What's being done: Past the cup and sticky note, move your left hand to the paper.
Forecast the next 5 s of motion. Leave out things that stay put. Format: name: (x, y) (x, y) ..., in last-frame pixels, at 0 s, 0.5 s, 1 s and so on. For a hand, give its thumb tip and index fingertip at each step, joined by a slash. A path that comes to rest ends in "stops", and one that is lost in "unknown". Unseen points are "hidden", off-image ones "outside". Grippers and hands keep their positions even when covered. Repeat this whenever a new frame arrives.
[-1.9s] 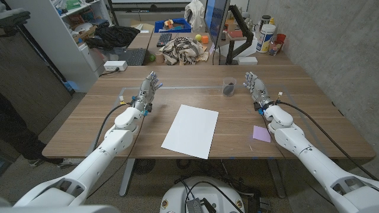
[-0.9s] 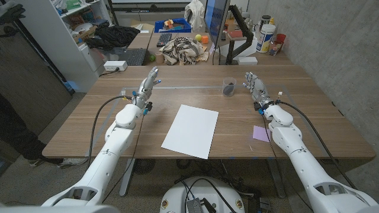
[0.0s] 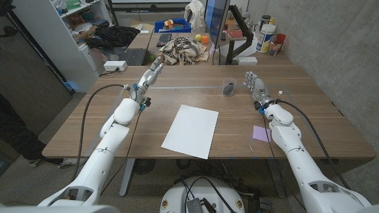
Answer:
left robot hand: (159, 73)/(163, 64) (162, 70)/(168, 63) (174, 65)/(174, 53) (180, 67)/(183, 52) (185, 68)/(187, 54) (189, 71)/(191, 55) (192, 74)/(195, 58) (194, 78)/(199, 62) (195, 81)/(201, 66) (194, 85)/(201, 70) (194, 89)/(201, 75)

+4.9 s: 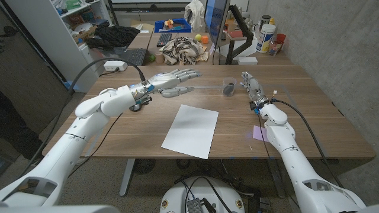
left robot hand: (194, 89)/(201, 74) (193, 92)/(201, 78) (192, 95)/(200, 82) (192, 99)/(201, 86) (192, 102)/(201, 91) (192, 105)/(201, 94) (193, 108)/(202, 98) (193, 111)/(202, 101) (193, 114)/(203, 104) (192, 116)/(203, 107) (191, 119)/(202, 109)

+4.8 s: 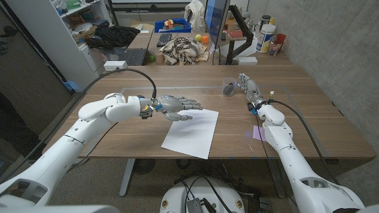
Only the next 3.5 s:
left robot hand: (192, 118)/(203, 108) (191, 120)/(202, 111) (190, 122)/(202, 113) (189, 123)/(201, 116) (187, 124)/(200, 117) (186, 125)/(199, 119) (185, 127)/(198, 120) (184, 128)/(197, 121)

